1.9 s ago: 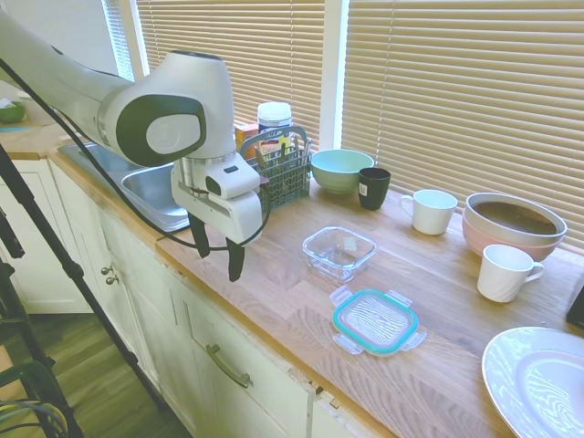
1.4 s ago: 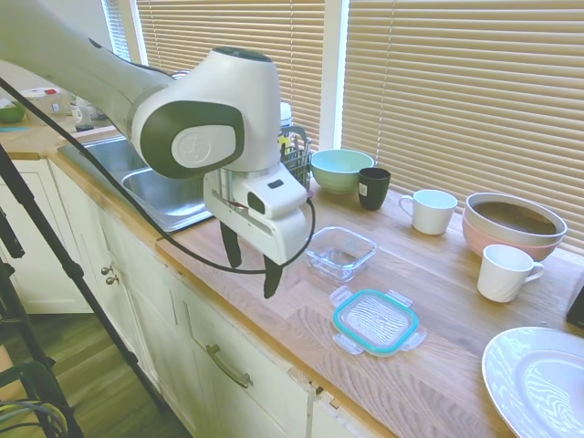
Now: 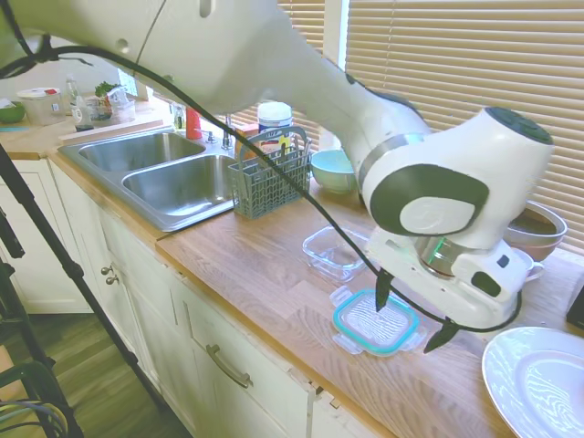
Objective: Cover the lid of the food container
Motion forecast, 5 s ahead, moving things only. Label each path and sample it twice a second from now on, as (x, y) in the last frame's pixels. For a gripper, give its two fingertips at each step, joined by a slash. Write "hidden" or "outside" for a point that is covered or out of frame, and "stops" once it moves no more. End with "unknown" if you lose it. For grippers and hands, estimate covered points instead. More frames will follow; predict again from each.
clear lid with teal rim: (376, 321) (376, 321) (376, 321) (373, 320) (370, 318) (366, 317) (361, 316) (358, 312) (355, 305) (354, 297) (367, 280)
gripper: (373, 267)/(341, 245) (374, 269)/(344, 246) (373, 269)/(344, 245) (370, 268)/(341, 244) (369, 269)/(341, 244) (362, 267)/(345, 252) (355, 265)/(349, 260) (352, 261)/(352, 260) (353, 238)/(353, 238) (342, 214)/(342, 214) (337, 193)/(337, 193)

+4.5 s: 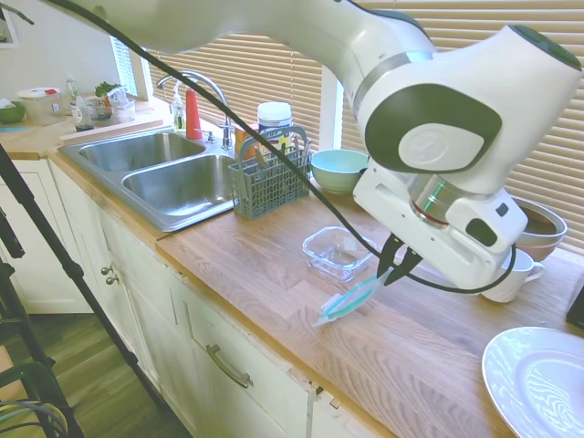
clear lid with teal rim: (353, 298) (366, 281) (367, 249) (369, 236) (364, 231) (353, 229) (339, 232) (340, 236) (345, 233) (347, 229) (356, 229)
gripper: (342, 216)/(342, 216) (337, 194)/(337, 194) (336, 168)/(335, 168) (338, 160)/(338, 160) (332, 153)/(332, 153) (312, 155)/(312, 155) (292, 162)/(292, 162) (292, 170)/(292, 170) (299, 163)/(299, 163) (303, 156)/(303, 156) (315, 158)/(315, 158)

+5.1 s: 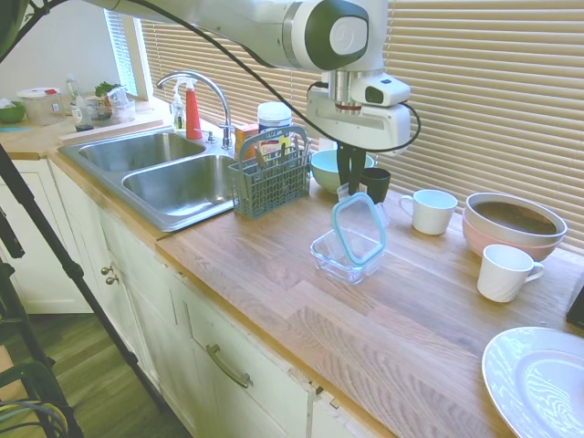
clear lid with teal rim: (360, 229) (352, 231) (353, 234) (355, 240) (359, 245) (363, 245) (365, 244) (370, 244) stops
square glass food container: (347, 255) (344, 253) (349, 254) (353, 255) (358, 256) (362, 255) (364, 254) (368, 254) stops
gripper: (314, 156)/(314, 156) (305, 163)/(305, 163) (301, 168)/(301, 168) (301, 179)/(301, 179) (302, 185)/(302, 185) (306, 187)/(306, 187) (308, 185)/(308, 185) (312, 185)/(312, 185) (316, 186)/(316, 186) (317, 187)/(314, 186) (319, 176)/(306, 173)

